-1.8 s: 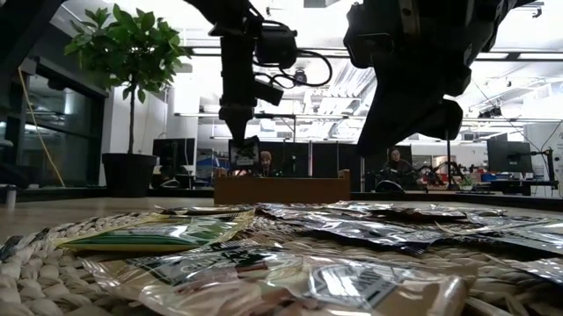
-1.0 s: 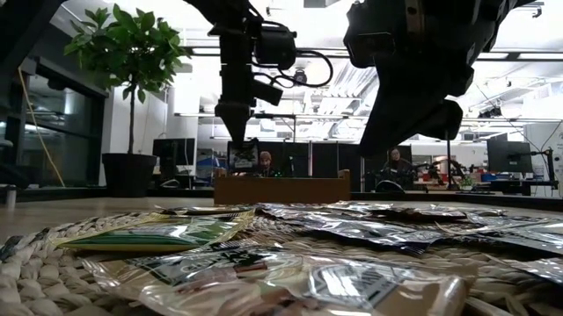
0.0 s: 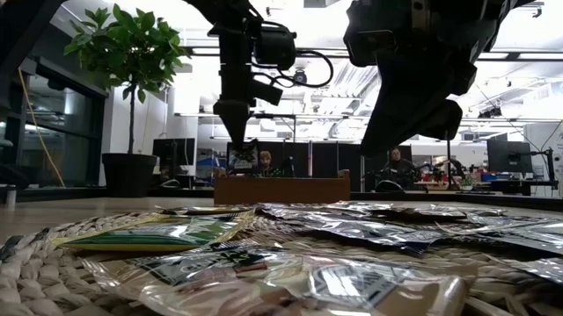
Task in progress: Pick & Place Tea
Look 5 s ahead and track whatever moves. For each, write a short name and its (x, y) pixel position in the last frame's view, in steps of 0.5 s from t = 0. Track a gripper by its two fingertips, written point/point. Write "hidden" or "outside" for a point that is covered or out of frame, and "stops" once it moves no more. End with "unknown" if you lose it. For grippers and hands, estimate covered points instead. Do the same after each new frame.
robot's left gripper: (240, 148)/(240, 148) (238, 149)/(238, 149) (239, 149)/(239, 149) (240, 146)/(239, 149) (238, 144)/(238, 147) (239, 129)/(240, 130) (257, 99)/(262, 96) (307, 106)/(320, 96) (377, 121)/(396, 105) (401, 106)/(422, 87) (421, 143)/(445, 123)
robot's right gripper: (366, 153)/(366, 153) (366, 153)/(366, 153) (367, 154)/(367, 154) (368, 154)/(368, 154) (373, 154)/(373, 154) (414, 160)/(414, 160) (487, 165)/(487, 165) (561, 129)/(561, 129) outside outside outside

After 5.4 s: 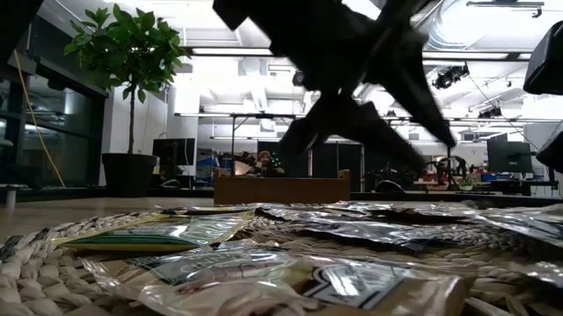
dark tea packet with pale label: (508, 215) (506, 208) (508, 203) (510, 202) (516, 204) (523, 208) (528, 213) (532, 217) (545, 187) (514, 168) (390, 93)
robot's left gripper: (428, 164)/(454, 144) (442, 175)/(468, 153) (452, 165)/(478, 140) (437, 199)/(463, 178) (452, 190)/(479, 167) (475, 223)/(503, 198) (484, 214)/(501, 199) (492, 207)/(492, 207) (524, 160)/(524, 160) (477, 137)/(477, 137) (347, 83)/(347, 83)

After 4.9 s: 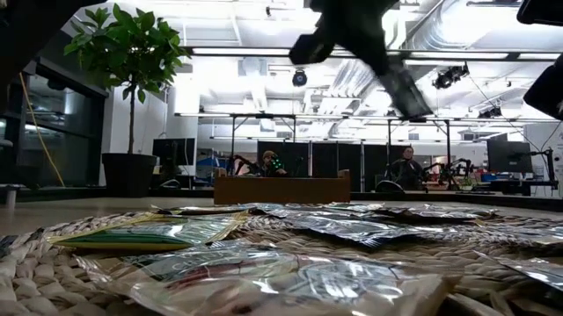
dark tea packet with pale label: (404, 90) (334, 106) (277, 115) (265, 103) (247, 114) (235, 134) (237, 147) (241, 149) (237, 160) (234, 171) (230, 180)
wooden box: (282, 190) (282, 190) (282, 190) (282, 190) (282, 190) (282, 190) (282, 190) (281, 190) (277, 190) (272, 190) (268, 190)
robot's left gripper: (382, 75)/(382, 75) (283, 96)/(283, 96) (270, 104)/(270, 104) (260, 95)/(260, 95) (234, 107)/(234, 107) (232, 125)/(232, 125) (228, 141)/(228, 141) (233, 150)/(233, 150) (224, 162)/(223, 162) stops
robot's right gripper: outside outside (560, 117)/(560, 117) (517, 121)/(517, 121) (491, 126)/(491, 126) (484, 127)/(484, 127) (481, 127)/(481, 127) (468, 131)/(468, 131) stops

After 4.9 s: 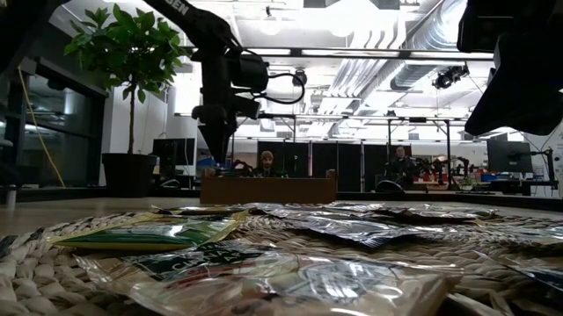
black tea packet with barcode: (302, 212) (302, 212) (302, 212) (302, 212) (302, 212) (302, 212) (301, 212) (307, 212) (315, 212) (321, 212) (324, 212)
robot's left gripper: (223, 162)/(220, 163) (239, 139)/(239, 137) (256, 118)/(256, 118) (260, 152)/(260, 152) (274, 172)/(274, 172) (274, 182)/(274, 182) (269, 202)/(269, 202) (270, 208)/(270, 208) (271, 227)/(271, 227) stops
robot's right gripper: (469, 131)/(469, 131) (469, 131)/(469, 131) (465, 128)/(465, 128) (459, 117)/(458, 117) (445, 108)/(445, 108) (439, 107)/(439, 107) (437, 104)/(437, 104) (435, 104)/(435, 104) (390, 134)/(389, 134) (354, 133)/(351, 132) (354, 148)/(337, 143)

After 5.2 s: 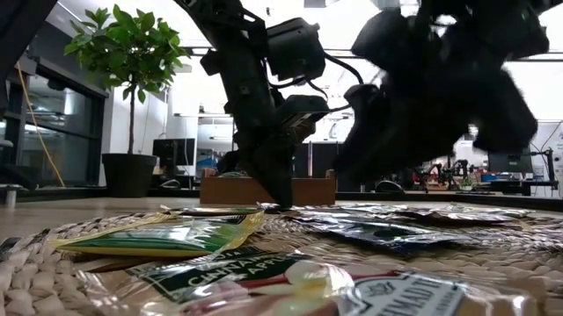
black tea packet with barcode: (324, 212) (324, 212) (329, 206) (321, 205) (312, 205) (308, 204) (308, 204) (309, 203) (304, 199) (299, 195) (307, 187)
robot's left gripper: (275, 228)/(275, 228) (276, 226)/(276, 226) (276, 226)/(276, 226) (279, 225)/(279, 225) (280, 225)/(280, 225) (280, 224)/(280, 224) (281, 224)/(281, 224) (281, 224)/(281, 224) (285, 218)/(285, 218) (267, 186)/(267, 186) (250, 177)/(250, 177)
robot's right gripper: (349, 184)/(333, 172) (333, 204)/(325, 189) (327, 217)/(320, 202) (328, 216)/(319, 200) (326, 241)/(319, 224) (331, 246)/(326, 229) (335, 249)/(331, 239) (335, 248)/(334, 246) (323, 228)/(323, 228) (319, 202)/(319, 202) (324, 159)/(324, 159)

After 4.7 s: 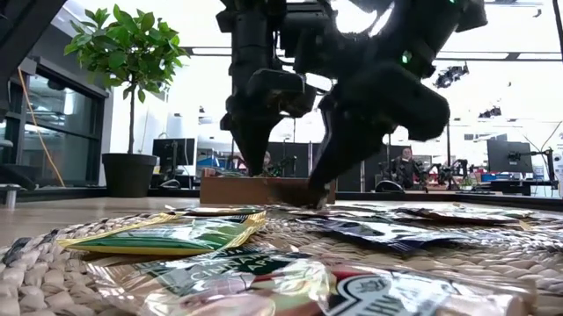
black tea packet with barcode: (297, 194) (314, 183) (322, 186) (331, 177) (340, 163) (349, 149) (350, 150) (340, 147) (342, 147) (340, 129) (338, 107)
robot's left gripper: (255, 176)/(256, 176) (251, 176)/(251, 176) (274, 170)/(274, 170) (282, 163)/(282, 163) (299, 152)/(299, 152) (306, 148)/(304, 146) (330, 135)/(316, 126) (344, 111)/(327, 101) (365, 103)/(349, 93) (347, 135)/(332, 125) (351, 120)/(336, 107)
robot's right gripper: (313, 184)/(313, 184) (334, 161)/(334, 161) (347, 165)/(347, 165) (359, 144)/(359, 144) (354, 121)/(354, 121) (361, 116)/(361, 116) (366, 115)/(366, 115) (355, 115)/(355, 115) (365, 109)/(365, 109) (372, 84)/(372, 84) (370, 77)/(370, 77)

